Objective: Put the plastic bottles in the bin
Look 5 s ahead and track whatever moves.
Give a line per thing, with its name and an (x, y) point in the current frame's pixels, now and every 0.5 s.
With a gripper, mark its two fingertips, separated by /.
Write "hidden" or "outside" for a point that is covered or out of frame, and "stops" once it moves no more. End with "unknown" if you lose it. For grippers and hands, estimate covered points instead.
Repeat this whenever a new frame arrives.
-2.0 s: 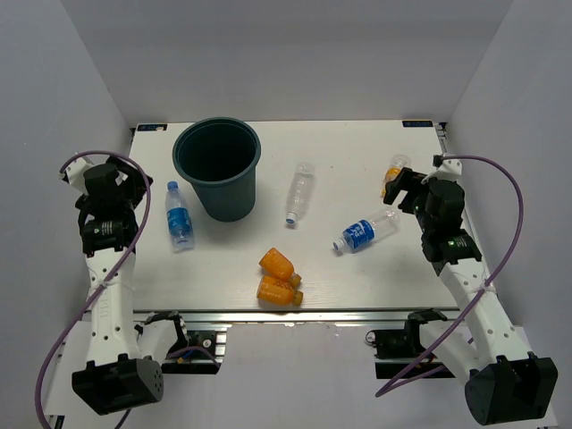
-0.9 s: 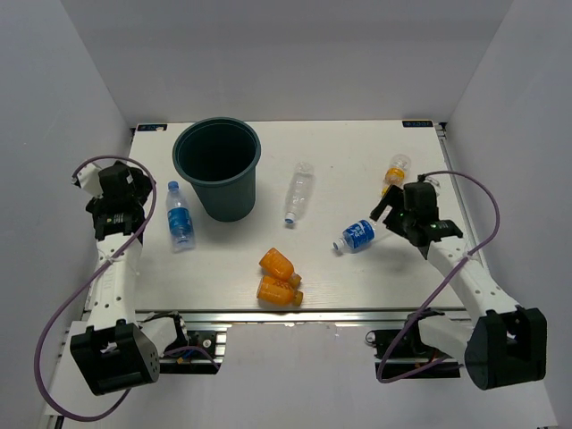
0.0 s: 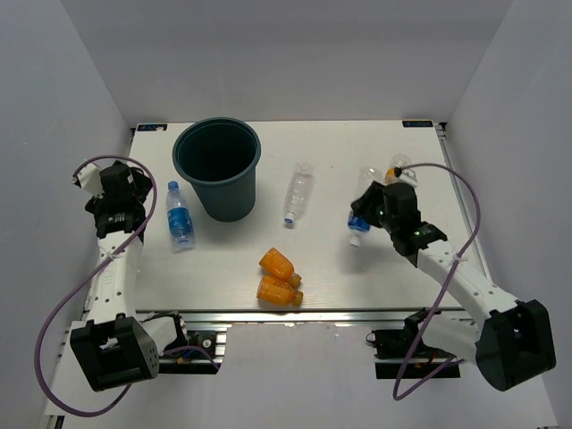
blue-label bottle with white cap: (363, 205) (260, 109) (217, 154) (215, 163) (215, 163) (215, 163) (215, 163) (208, 167) (210, 165) stops
blue-label bottle with blue cap: (179, 217) (179, 217) (179, 217) (179, 217) (174, 213) (157, 185) (205, 139) (209, 163) (212, 181) stops
robot's left gripper: (121, 206)/(140, 180) (130, 207)/(148, 183) (137, 210)/(156, 188) (160, 217)/(180, 199) (169, 222)/(183, 210) (129, 181)/(143, 166) (184, 105)/(203, 98) (189, 110)/(218, 100) (149, 167)/(174, 146) (156, 186)/(180, 164) (154, 186)/(178, 163)
robot's right gripper: (352, 204)/(367, 209) (251, 108)/(265, 96) (200, 141)/(219, 121) (273, 151)/(300, 134) (329, 188)/(355, 185) (339, 187)/(365, 183) (324, 211)/(343, 195) (299, 249)/(308, 225) (272, 268)/(280, 242) (270, 270)/(282, 247) (270, 255)/(282, 239)

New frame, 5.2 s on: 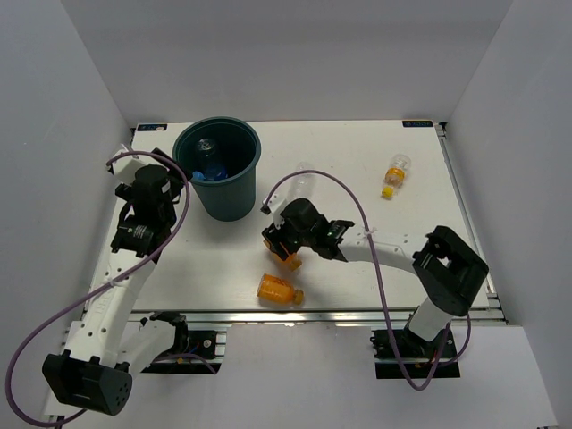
orange bottle: (282, 252) (252, 182) (214, 159) (235, 174) stops
orange bottle: (279, 290) (279, 290) (279, 290) (279, 290) (279, 290) (279, 290) (279, 291) (280, 297) (286, 308) (289, 313) (290, 313)
robot's left gripper: (154, 186)/(177, 163) (153, 186)/(177, 163) (160, 189)/(183, 167) (161, 190)/(184, 169) (234, 216)/(259, 210) (243, 283)/(270, 272) (248, 296)/(275, 280) (254, 301)/(281, 286) (262, 306)/(289, 294) (266, 302)/(294, 293) (276, 283)/(306, 289)
robot's right gripper: (270, 248)/(283, 233) (241, 167)/(257, 146) (196, 146)/(218, 120) (249, 178)/(268, 148) (317, 198)/(340, 179) (328, 193)/(352, 179) (336, 192)/(363, 179) (350, 188)/(380, 178) (357, 188)/(387, 179) (350, 192)/(380, 181) (343, 200)/(370, 185)

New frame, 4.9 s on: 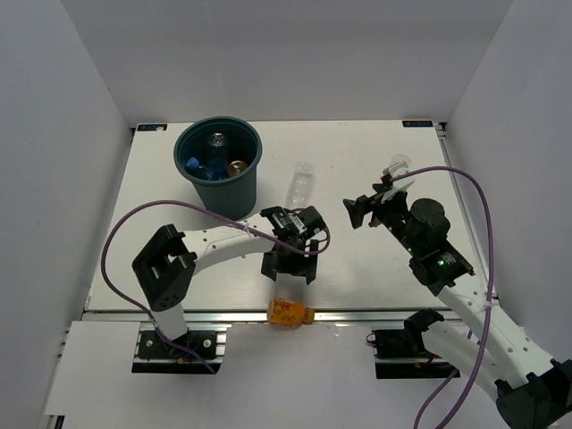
orange bottle: (290, 313) (295, 314) (303, 315) (306, 315) (316, 287) hidden (210, 91) (217, 150) (228, 166) (233, 173) (233, 173)
clear unlabelled bottle: (299, 193) (299, 193) (299, 193) (299, 193) (299, 193) (299, 193) (299, 193) (299, 193) (297, 192) (297, 193) (291, 115)
robot's left gripper: (277, 280)/(307, 283) (277, 302)/(304, 315) (281, 308)/(303, 321) (285, 312)/(307, 330) (296, 290)/(317, 306) (287, 187)/(314, 192) (200, 121)/(227, 110) (184, 129)/(215, 117) (152, 147)/(180, 129) (127, 190)/(148, 165) (129, 194)/(149, 169)
robot's right gripper: (344, 199)/(372, 185) (342, 201)/(369, 186) (344, 199)/(372, 185) (350, 195)/(379, 182) (355, 192)/(385, 181) (392, 178)/(426, 182) (368, 183)/(400, 183) (327, 176)/(355, 174) (294, 178)/(320, 179) (289, 187)/(308, 188) (281, 115)/(302, 111)

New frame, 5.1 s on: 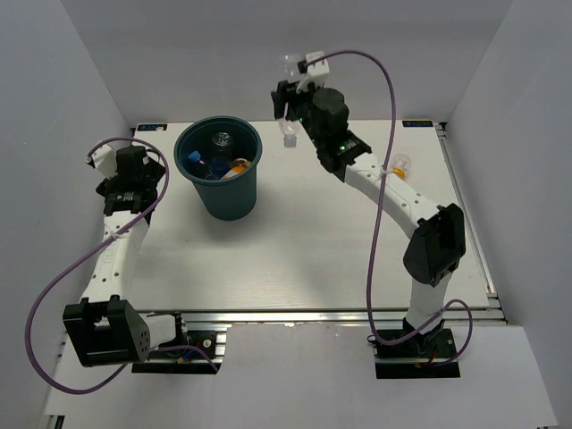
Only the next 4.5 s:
clear unlabelled bottle: (290, 99) (218, 122) (208, 148) stops
small clear bottle with yellow cap: (396, 174) (396, 174) (396, 174) (396, 174) (396, 175) (392, 173) (343, 119) (252, 109) (227, 136) (237, 145)
robot's right gripper: (272, 93)/(295, 88) (200, 122)/(215, 106) (198, 151)/(212, 128) (253, 111)/(276, 93) (384, 138)/(411, 142) (392, 172)/(407, 176) (323, 113)/(340, 106) (220, 93)/(236, 82) (211, 115)/(234, 98) (349, 151)/(378, 147)

